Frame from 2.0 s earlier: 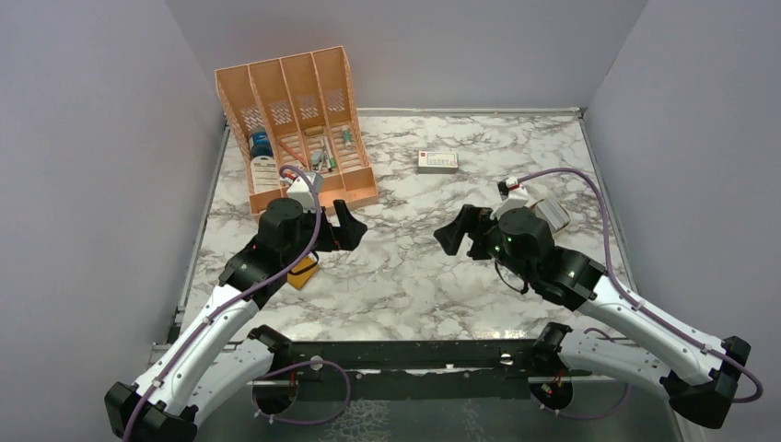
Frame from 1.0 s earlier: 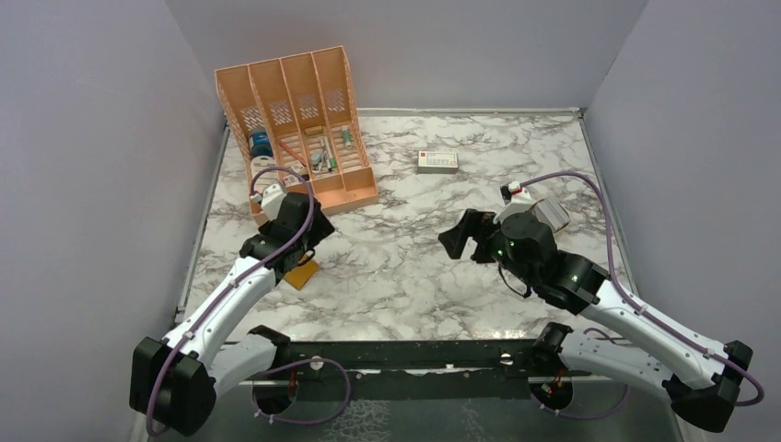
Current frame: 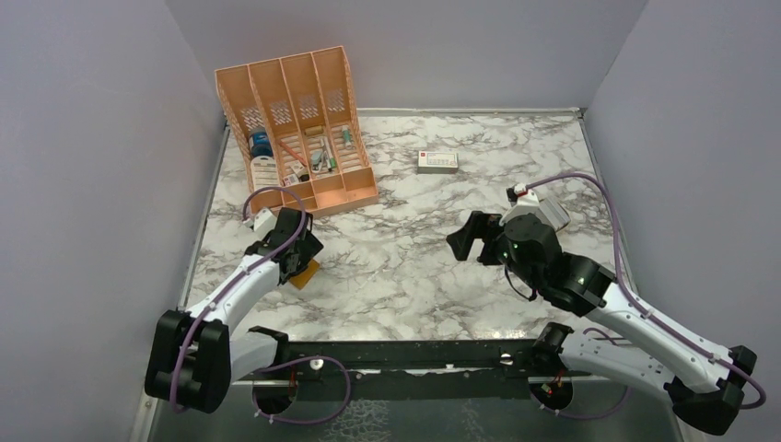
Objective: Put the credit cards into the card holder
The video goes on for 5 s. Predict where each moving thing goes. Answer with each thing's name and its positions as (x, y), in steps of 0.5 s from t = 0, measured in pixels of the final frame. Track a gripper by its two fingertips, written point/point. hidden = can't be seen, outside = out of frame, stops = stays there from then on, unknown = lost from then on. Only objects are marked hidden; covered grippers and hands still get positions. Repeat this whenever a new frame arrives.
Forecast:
orange card holder wallet: (301, 270) (319, 266) (348, 267) (370, 271) (393, 276) (393, 276) (393, 276) (393, 276) (396, 273) (420, 260) (445, 255)
robot's left gripper: (291, 269)/(313, 248) (308, 264)/(331, 246) (348, 266)/(374, 254) (385, 274)/(413, 270) (383, 264)/(403, 264) (377, 279)/(384, 278) (382, 280)/(387, 280) (382, 281)/(386, 280) (382, 280)/(387, 280) (368, 271)/(391, 269) (348, 243)/(381, 244)
robot's right gripper: (449, 235)/(484, 237) (451, 236)/(486, 239) (453, 237)/(488, 241) (458, 236)/(493, 241) (458, 241)/(491, 245) (436, 267)/(446, 268) (410, 285)/(421, 287) (402, 285)/(416, 288) (404, 285)/(408, 286) (427, 266)/(429, 267) (467, 268)/(469, 268)

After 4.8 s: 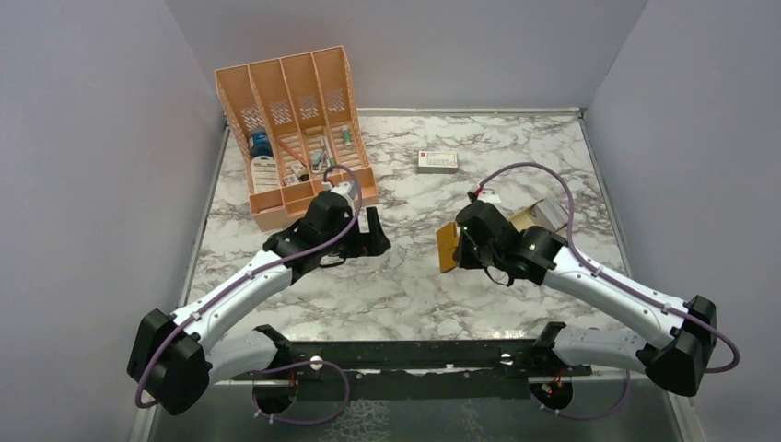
orange card holder wallet: (449, 247) (438, 269) (430, 282) (428, 283) (425, 283) (420, 282) (419, 281) (419, 279) (421, 283) stops
robot's left gripper: (358, 245)/(389, 244) (331, 237)/(366, 239) (340, 246)/(368, 246) (385, 271)/(399, 271) (404, 286)/(418, 285) (405, 286)/(420, 285) (404, 280)/(420, 281) (412, 277)/(414, 277) (401, 274)/(401, 274) (403, 270)/(407, 271) (402, 281)/(423, 286)
robot's right gripper: (456, 255)/(458, 255) (453, 279)/(457, 278) (411, 287)/(421, 285) (432, 271)/(444, 270) (432, 279)/(441, 279) (431, 276)/(432, 276) (428, 274)/(429, 274) (427, 274)/(429, 274) (433, 275)/(435, 275) (434, 277)/(446, 277) (434, 284)/(444, 285)

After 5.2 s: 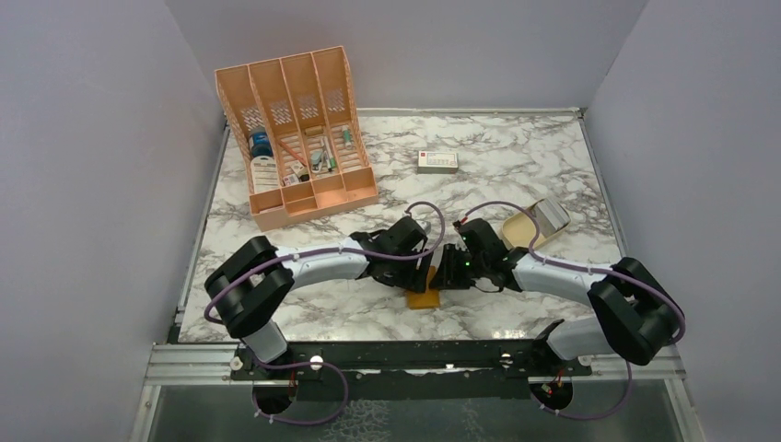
orange card holder wallet: (423, 287) (421, 288) (419, 288) (422, 287) (424, 285) (419, 281) (405, 278) (406, 277) (406, 274) (409, 276) (412, 281)
robot's left gripper: (402, 282)/(423, 289) (397, 278)/(404, 280) (402, 274)/(403, 274) (413, 272)/(414, 272) (413, 272)/(414, 272) (404, 271)/(405, 271) (396, 271)/(397, 271) (396, 271)/(397, 271) (396, 270)/(397, 270) (390, 270)/(391, 270) (372, 266)/(372, 266)
robot's right gripper: (432, 284)/(439, 285) (434, 285)/(438, 285) (435, 283)/(447, 284) (425, 286)/(440, 286) (420, 286)/(436, 286) (438, 281)/(450, 281) (425, 278)/(440, 272) (409, 281)/(420, 272) (408, 279)/(413, 275) (419, 262)/(420, 262) (444, 289)/(446, 289)

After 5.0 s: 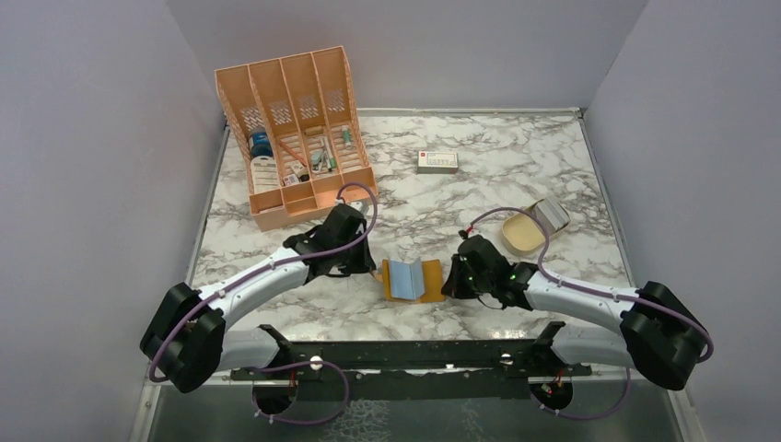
orange card holder wallet: (412, 281) (392, 282) (398, 281) (400, 280) (408, 279) (415, 282) (415, 284) (421, 284) stops
robot's left gripper: (372, 266)/(373, 266) (371, 271)/(373, 271) (382, 269)/(384, 269) (386, 267)/(388, 266) (376, 269)/(379, 268) (382, 274)/(404, 272) (383, 276)/(402, 274) (385, 282)/(401, 281) (393, 279)/(406, 277) (402, 277)/(403, 276) (402, 277)/(403, 277)
robot's right gripper: (444, 288)/(446, 289) (448, 294)/(450, 294) (427, 282)/(443, 282) (404, 278)/(422, 276) (430, 281)/(432, 281) (434, 283)/(436, 283) (437, 283)/(438, 283) (439, 285)/(441, 285) (440, 286)/(441, 286) (436, 283)/(448, 284) (411, 271)/(423, 270)

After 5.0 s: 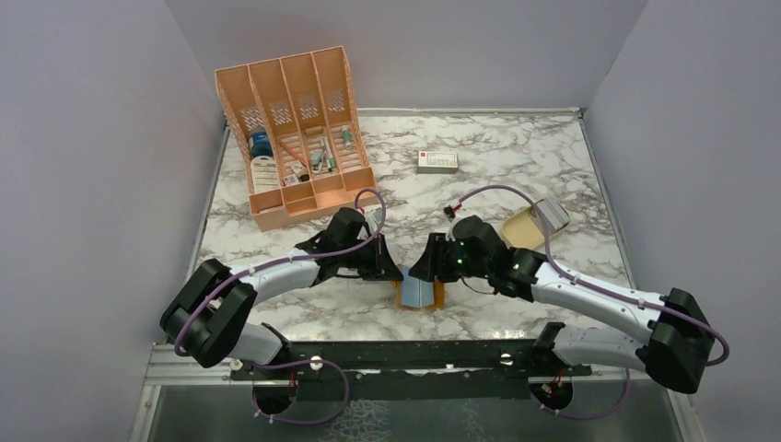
robot's left gripper: (402, 277)/(403, 277) (395, 279)/(396, 279) (390, 276)/(394, 276) (392, 281)/(397, 281) (398, 278)/(399, 278) (398, 278)/(399, 278) (397, 278)/(398, 278) (380, 272)/(391, 271) (392, 275)/(401, 273) (396, 283)/(409, 280) (398, 283)/(410, 279)
robot's right gripper: (411, 271)/(423, 271) (420, 285)/(427, 285) (418, 290)/(425, 290) (406, 291)/(420, 291) (402, 291)/(419, 292) (405, 292)/(418, 292) (416, 292)/(419, 292) stops

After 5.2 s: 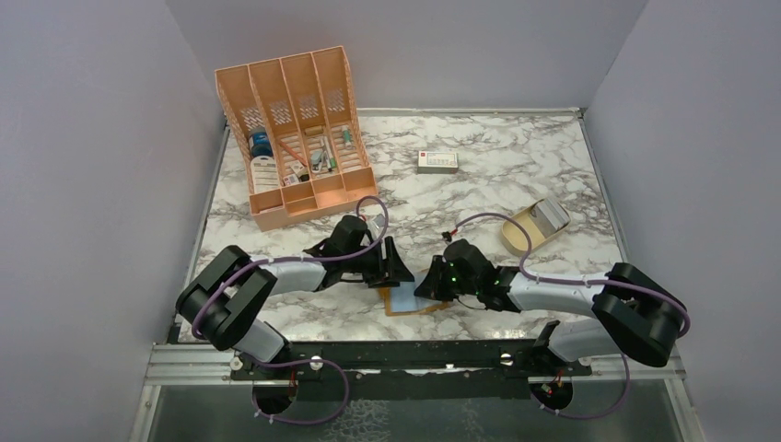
robot's left gripper: (401, 282)/(414, 278) (402, 289)/(415, 284) (398, 288)/(411, 284) (402, 287)/(414, 281) (422, 283)/(435, 278) (424, 297)/(434, 295) (424, 298)/(433, 298) (423, 298)/(433, 298) (419, 299)/(429, 299) (414, 294)/(427, 295) (414, 293)/(426, 294)
robot's right gripper: (416, 291)/(418, 292) (417, 293)/(418, 293) (415, 294)/(416, 294) (408, 288)/(419, 290) (431, 277)/(443, 279) (446, 232)/(462, 232) (493, 197)/(511, 197) (521, 208)/(539, 204) (530, 211)/(549, 204) (536, 216)/(552, 208) (547, 209)/(553, 206)

